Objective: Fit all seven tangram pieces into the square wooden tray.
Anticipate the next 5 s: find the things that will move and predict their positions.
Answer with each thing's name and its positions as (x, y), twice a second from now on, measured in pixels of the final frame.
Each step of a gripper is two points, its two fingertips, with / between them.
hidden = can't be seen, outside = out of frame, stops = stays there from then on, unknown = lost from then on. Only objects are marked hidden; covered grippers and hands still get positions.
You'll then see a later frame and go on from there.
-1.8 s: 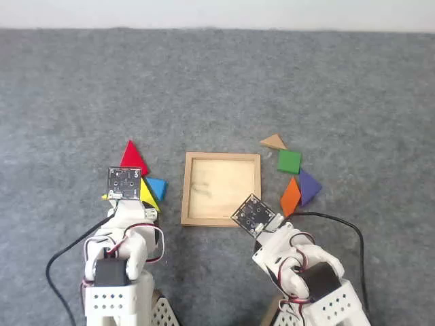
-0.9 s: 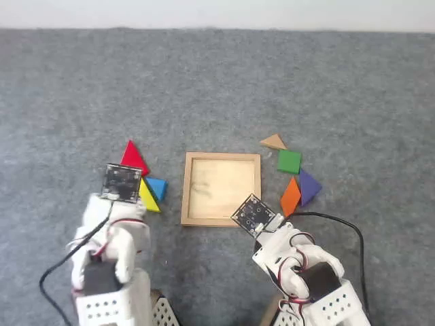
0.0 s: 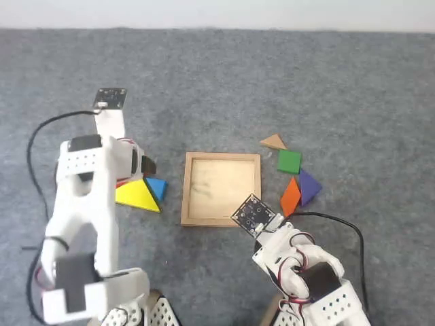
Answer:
left gripper: (123, 166)/(154, 168) (125, 166)/(155, 173) (125, 165)/(154, 171) (122, 165)/(150, 170) (121, 164)/(150, 170) (121, 163)/(152, 168) (121, 163)/(150, 168) (121, 160)/(148, 166) (120, 155)/(145, 160) (118, 150)/(142, 155) (119, 180)/(145, 182)

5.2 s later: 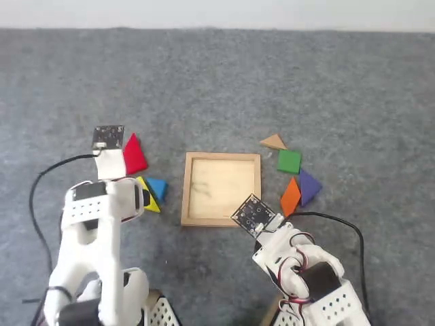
large yellow triangle: (135, 195) (129, 194) (126, 194) (126, 194) (126, 194) (126, 194) (126, 196) stops
left gripper: (119, 198)/(148, 198) (117, 193)/(146, 188) (111, 189)/(136, 201) (109, 170)/(132, 180) (114, 169)/(133, 167) (94, 176)/(103, 173) (94, 181)/(102, 182) (99, 188)/(109, 196) (108, 187)/(120, 203) (111, 186)/(116, 217) (116, 184)/(117, 223)

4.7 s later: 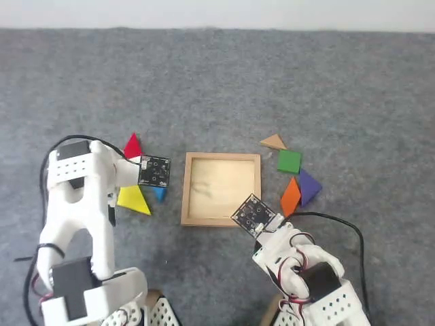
large yellow triangle: (126, 197) (126, 197) (126, 198) (126, 198) (126, 198) (125, 198) (126, 200) (131, 202) (136, 205) stops
left gripper: (110, 186)/(111, 223) (119, 183)/(120, 223) (123, 181)/(125, 220) (123, 181)/(126, 218) (123, 181)/(126, 220) (123, 182)/(127, 219) (124, 184)/(129, 215) (127, 185)/(137, 213) (129, 186)/(145, 211) (130, 186)/(150, 212) (129, 185)/(152, 219)

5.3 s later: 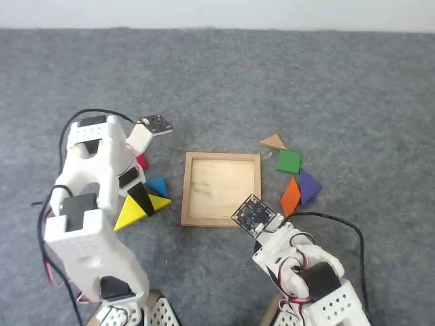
large yellow triangle: (138, 206) (138, 206) (138, 206) (137, 206) (137, 205) (137, 205) (137, 205) (137, 205) (137, 205) (139, 201) (153, 192)
small blue triangle: (158, 185) (158, 185) (158, 185) (157, 184) (157, 184) (157, 184) (157, 184) (157, 184) (157, 184) (158, 182) (161, 174)
left gripper: (129, 185)/(151, 215) (123, 187)/(141, 219) (123, 188)/(141, 221) (123, 190)/(146, 219) (120, 202)/(133, 222) (118, 198)/(127, 226) (123, 198)/(137, 225) (123, 198)/(140, 223) (122, 197)/(141, 221) (124, 198)/(138, 217) (126, 198)/(132, 211)

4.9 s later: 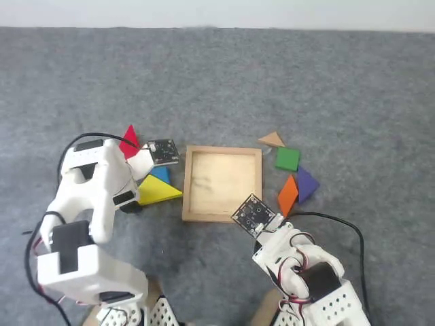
left gripper: (127, 199)/(134, 211) (122, 193)/(126, 208) (121, 184)/(123, 212) (133, 176)/(137, 217) (146, 176)/(154, 213) (147, 177)/(156, 213) (148, 178)/(159, 213) (148, 178)/(162, 212) (149, 178)/(163, 211) (146, 175)/(173, 203) (134, 193)/(168, 218)

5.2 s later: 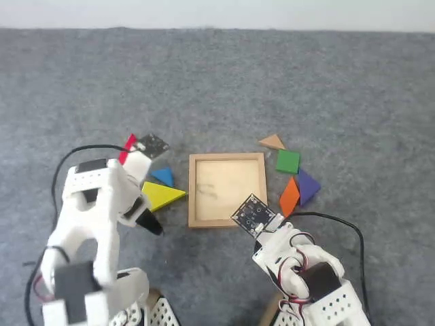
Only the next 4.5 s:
left gripper: (126, 206)/(160, 232) (133, 201)/(157, 225) (139, 196)/(155, 218) (145, 190)/(153, 211) (145, 182)/(156, 206) (143, 185)/(154, 223) (143, 185)/(154, 219) (144, 185)/(154, 215) (142, 190)/(150, 214) (137, 198)/(144, 215)

